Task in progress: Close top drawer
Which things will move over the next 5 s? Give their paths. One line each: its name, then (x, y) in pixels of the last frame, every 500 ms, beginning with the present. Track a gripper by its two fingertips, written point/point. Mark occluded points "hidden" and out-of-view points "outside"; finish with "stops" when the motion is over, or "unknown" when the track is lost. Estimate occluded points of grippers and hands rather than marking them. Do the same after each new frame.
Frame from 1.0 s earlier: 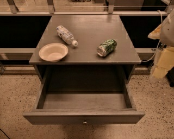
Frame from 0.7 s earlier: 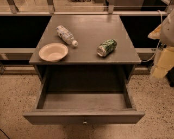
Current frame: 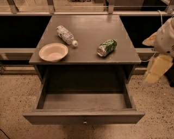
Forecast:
gray wooden drawer: (84, 94) (84, 94) (84, 94) (84, 94) (84, 94) (84, 94) (84, 94) (84, 94) (84, 92) (84, 89) (84, 85)
yellow-fingered robot gripper: (143, 43)/(145, 84) (130, 67)/(129, 103) (119, 93)/(114, 119) (114, 112)/(111, 121) (107, 125)/(106, 128) (99, 129)/(99, 132) (98, 128)/(97, 131) (98, 125)/(97, 128) (98, 118)/(97, 120) (100, 116)/(100, 118) (99, 109)/(99, 111)

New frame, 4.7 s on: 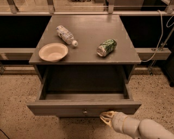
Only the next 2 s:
gray wooden drawer: (84, 88) (84, 84) (85, 81) (85, 77) (85, 74)
yellow-fingered robot gripper: (101, 114)/(100, 116) (99, 106)/(98, 108) (98, 100)/(97, 101) (98, 93)/(98, 95) (98, 87)/(98, 89)

